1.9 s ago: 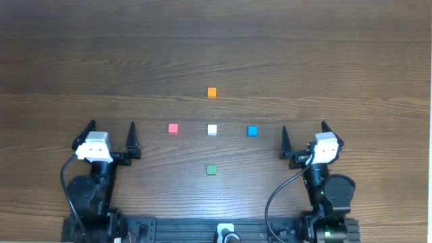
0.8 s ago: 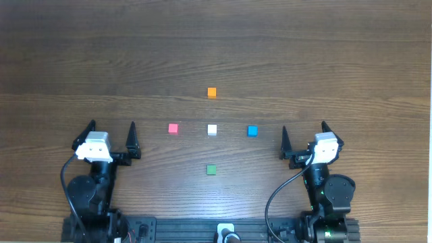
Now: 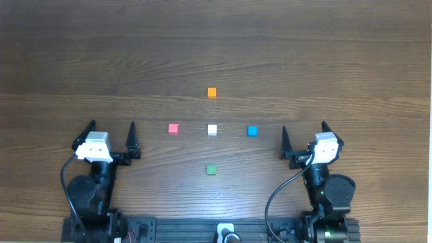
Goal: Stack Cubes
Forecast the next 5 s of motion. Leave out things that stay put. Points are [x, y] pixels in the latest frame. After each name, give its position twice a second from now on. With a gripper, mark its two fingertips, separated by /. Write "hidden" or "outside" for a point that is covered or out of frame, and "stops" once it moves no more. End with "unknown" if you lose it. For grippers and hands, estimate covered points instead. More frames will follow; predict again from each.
robot's left gripper: [96, 121]/[132, 123] [105, 120]/[139, 123] [141, 114]/[172, 115] [160, 135]/[190, 133] [161, 130]/[188, 129] [162, 130]/[187, 130] [168, 131]/[182, 131] [172, 130]/[178, 130] [187, 122]/[193, 122] [209, 128]/[216, 127] [211, 129]/[218, 128]

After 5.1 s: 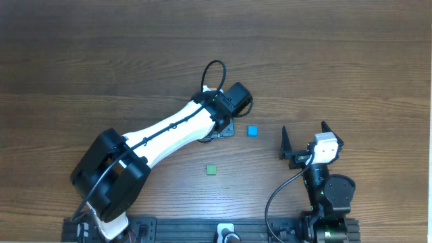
robot's left gripper: [212, 129]/[218, 129] [210, 128]/[216, 127] [210, 128]/[216, 128] [210, 129]/[216, 129] [202, 130]/[223, 128] [205, 101]/[232, 98] [202, 95]/[223, 94] [204, 98]/[221, 97] [209, 98]/[217, 97] [208, 99]/[214, 99] [215, 105]/[222, 105]

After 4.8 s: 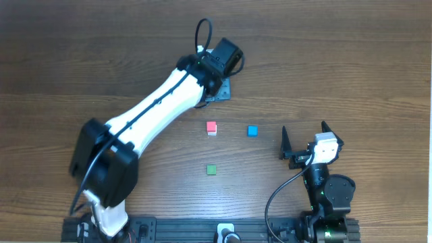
robot's left gripper: [211, 93]/[218, 92] [213, 124]/[220, 123] [212, 125]/[218, 125] [210, 126]/[217, 126] [209, 127]/[216, 127] [209, 127]/[216, 127] [209, 127]/[216, 127] [206, 130]/[218, 129] [202, 127]/[226, 125] [149, 85]/[180, 71] [91, 108]/[123, 97]

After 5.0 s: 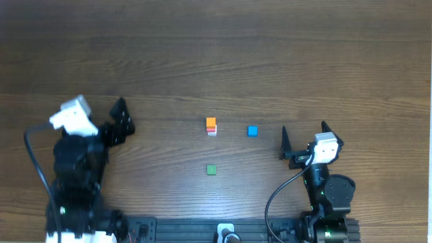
robot's left gripper: [91, 108]/[123, 97] [74, 111]/[116, 109] [83, 115]/[124, 117] [85, 120]/[123, 120] [93, 122]/[130, 123] [99, 121]/[135, 124] stops
robot's right gripper: [287, 127]/[323, 122] [287, 127]/[323, 122] [287, 127]/[323, 122] [287, 127]/[323, 122] [287, 127]/[323, 122] [287, 127]/[323, 122] [289, 123]/[326, 119] [266, 138]/[295, 123] [244, 152]/[268, 143] [215, 162]/[244, 154] [197, 164]/[229, 159]

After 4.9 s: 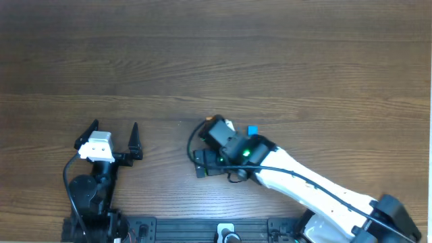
robot's right gripper: [200, 163]/[231, 158] [200, 164]/[231, 163] [200, 169]/[231, 169] [204, 169]/[230, 169] [207, 170]/[227, 170] [207, 169]/[222, 169] [209, 169]/[218, 169] [211, 169]/[215, 169] [215, 132]/[219, 131] [213, 122]/[217, 121] [212, 120]/[216, 119]

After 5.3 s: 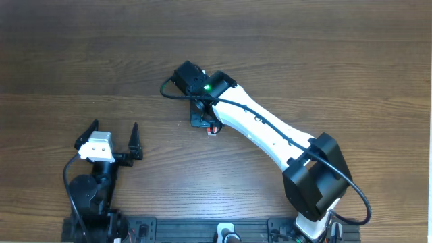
robot's right gripper: [211, 118]/[215, 118] [209, 119]/[214, 119] [208, 119]/[215, 119] [209, 120]/[215, 119] [204, 120]/[221, 120] [201, 112]/[233, 112] [242, 98]/[275, 102] [244, 126]/[273, 128] [242, 131]/[265, 131] [248, 130]/[258, 130] [251, 131]/[256, 131]

